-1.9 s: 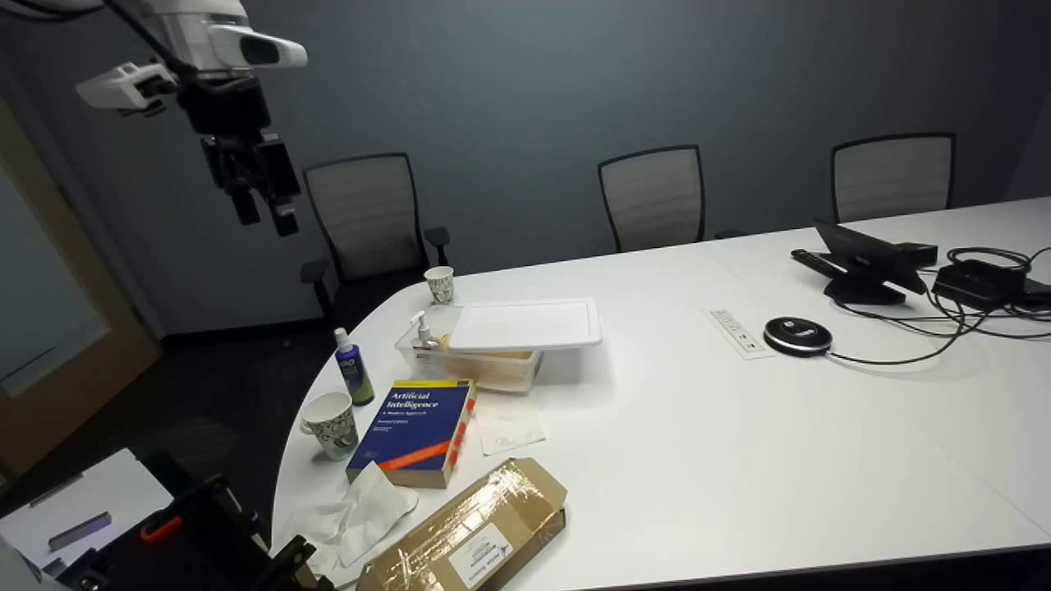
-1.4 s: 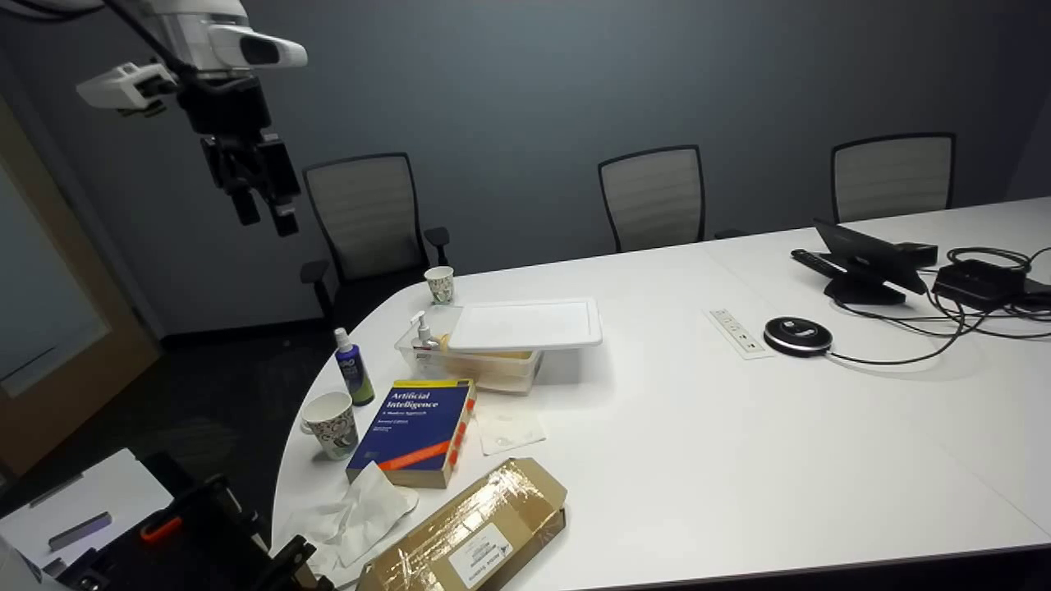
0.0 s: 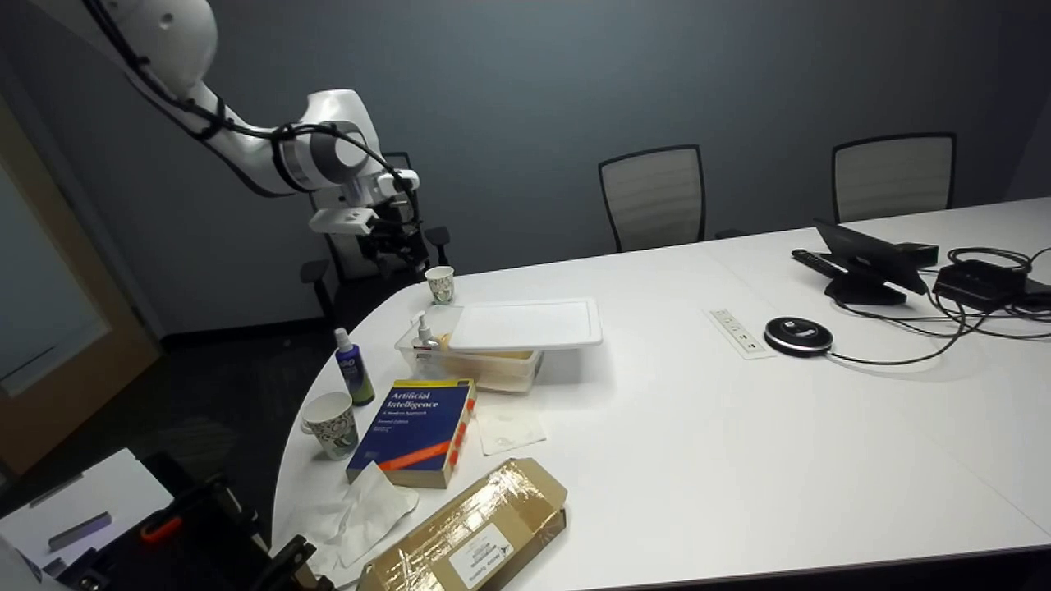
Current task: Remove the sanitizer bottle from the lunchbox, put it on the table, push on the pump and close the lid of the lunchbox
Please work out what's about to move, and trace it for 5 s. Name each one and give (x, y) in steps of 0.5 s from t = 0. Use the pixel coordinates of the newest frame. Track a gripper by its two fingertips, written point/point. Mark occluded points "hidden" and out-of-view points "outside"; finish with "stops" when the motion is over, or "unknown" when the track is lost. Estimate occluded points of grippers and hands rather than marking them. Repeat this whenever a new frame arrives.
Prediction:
clear sanitizer pump bottle: (429, 348) (429, 348) (429, 348) (429, 348) (429, 348) (429, 341) (431, 309) (444, 268) (475, 280) (500, 340) (502, 379)
gripper: (420, 279)/(388, 276) (428, 302)/(397, 298) (431, 316)/(401, 310) (430, 326)/(408, 321) (426, 324)/(420, 322) (429, 317)/(422, 316) (428, 279)/(421, 278) (436, 226)/(430, 224) (467, 238)/(463, 235) (490, 299)/(486, 294) (491, 341)/(489, 336)

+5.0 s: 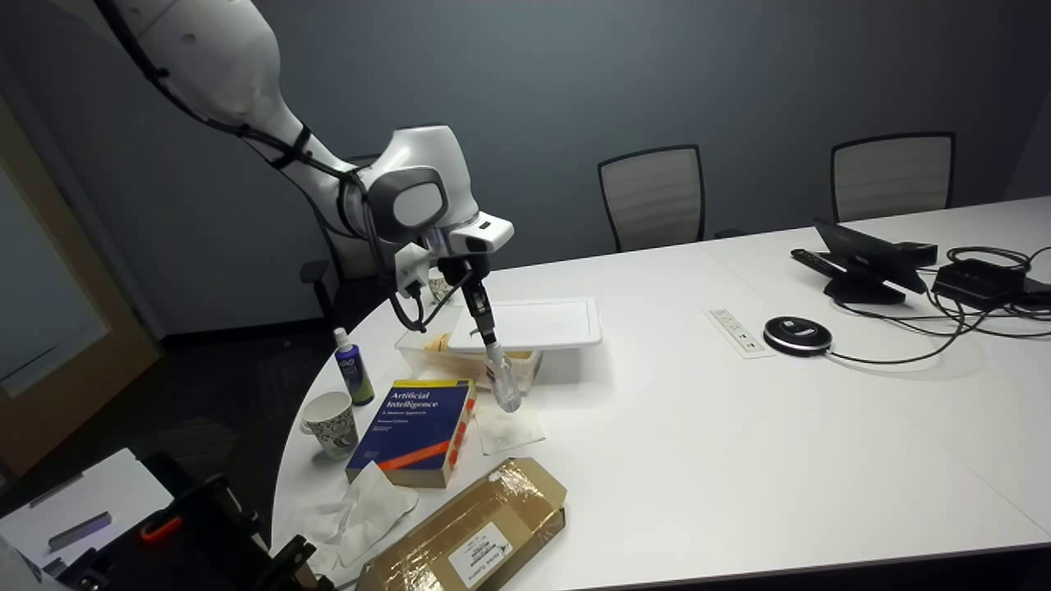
gripper: (491, 341)/(489, 336) (496, 355)/(494, 349) (508, 356)/(505, 350) (512, 362)/(509, 354) (516, 353)/(507, 332) (496, 300)/(482, 283) (497, 298)/(484, 285) (509, 329)/(505, 324) (502, 337)/(502, 337) (503, 341)/(503, 341) (504, 348)/(504, 348)

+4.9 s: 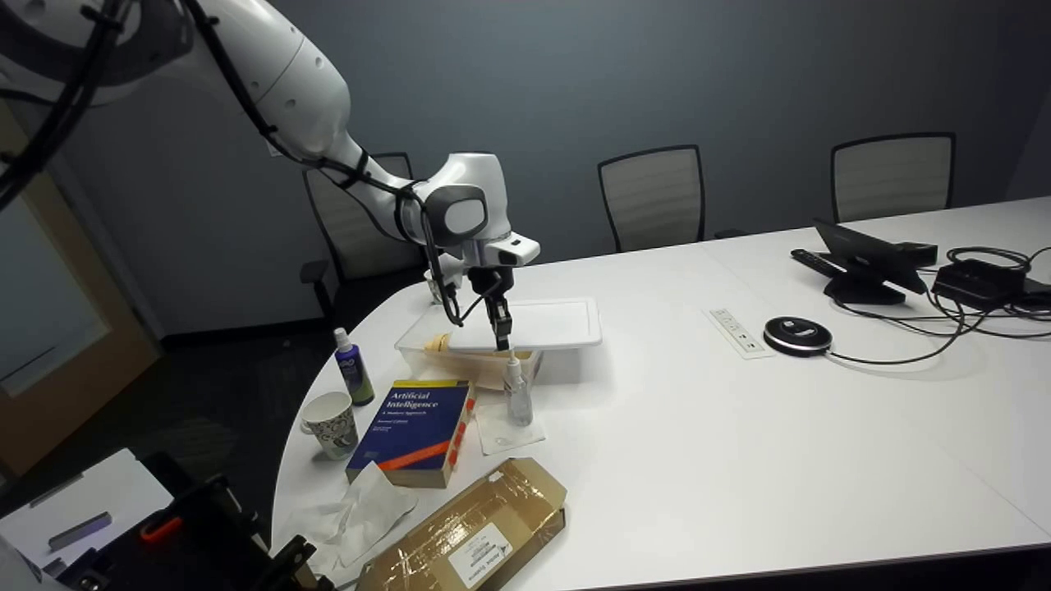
gripper: (504, 348)/(504, 348) (504, 348)/(504, 348) (503, 350)/(503, 350) (502, 353)/(502, 353) (503, 353)/(503, 353) (505, 348)/(505, 348) (505, 320)/(499, 313) (465, 292)/(444, 283) (459, 308)/(428, 302) (476, 326)/(441, 319) (470, 337)/(436, 329)

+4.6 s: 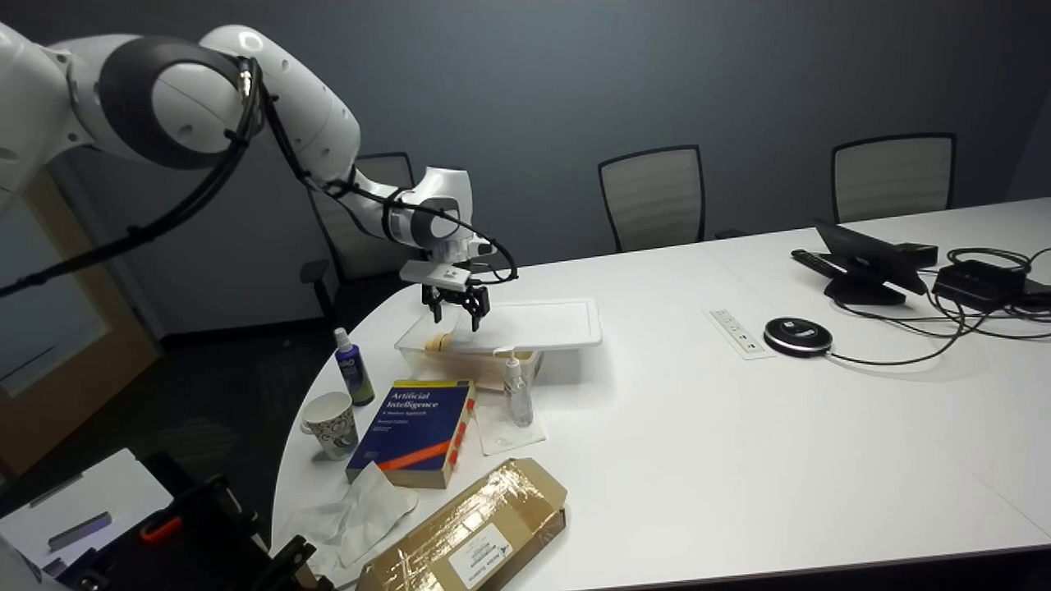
white lunchbox lid: (524, 323) (519, 321) (515, 318) (509, 320) (503, 322) (499, 322) (494, 323) stops
gripper: (475, 329)/(440, 322) (469, 339)/(435, 330) (463, 346)/(429, 336) (456, 337)/(423, 327) (447, 331)/(414, 321) (440, 332)/(407, 320) (426, 330)/(394, 315) (417, 328)/(386, 311) (416, 329)/(386, 310) (425, 317)/(395, 299) (434, 331)/(404, 314)

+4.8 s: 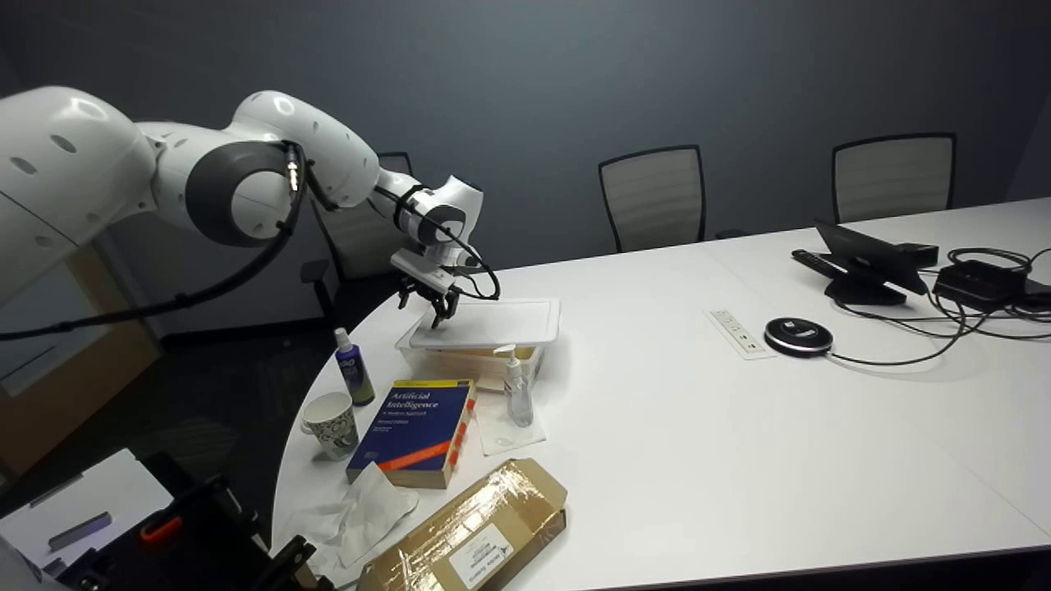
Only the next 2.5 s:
gripper: (434, 326)/(403, 309) (430, 333)/(400, 315) (420, 332)/(390, 315) (418, 331)/(388, 313) (426, 303)/(396, 287) (448, 270)/(420, 258)

